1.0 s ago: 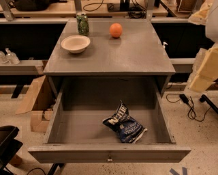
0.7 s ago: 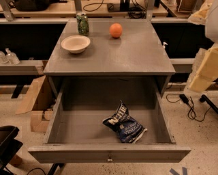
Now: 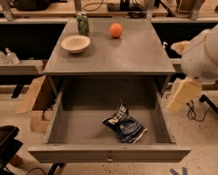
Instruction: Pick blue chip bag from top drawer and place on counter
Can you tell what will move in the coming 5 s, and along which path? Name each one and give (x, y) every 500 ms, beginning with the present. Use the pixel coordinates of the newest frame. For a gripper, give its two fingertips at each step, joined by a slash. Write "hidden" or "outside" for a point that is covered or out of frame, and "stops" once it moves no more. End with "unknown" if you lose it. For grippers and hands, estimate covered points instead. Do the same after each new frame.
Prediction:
blue chip bag: (125, 124) (125, 124) (125, 124) (125, 124) (125, 124) (125, 124) (122, 125) (119, 123) (115, 113) (121, 92) (127, 71)
robot gripper: (170, 110)/(171, 47) (161, 114)/(163, 55) (152, 118)/(155, 63) (143, 122)/(146, 73) (133, 127)/(135, 85) (130, 133)/(132, 94) (124, 134)/(125, 105) (119, 129)/(119, 111) (118, 117)/(118, 105) (124, 95)/(124, 83) (130, 74)/(130, 62)

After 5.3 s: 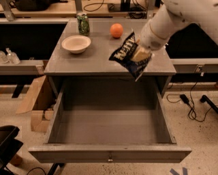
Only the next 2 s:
blue chip bag: (131, 57) (134, 46) (136, 35) (138, 28) (137, 29)
robot gripper: (134, 60)/(134, 47) (135, 50)/(135, 38) (136, 40)/(137, 28) (137, 33)/(138, 22) (136, 33)/(137, 23)

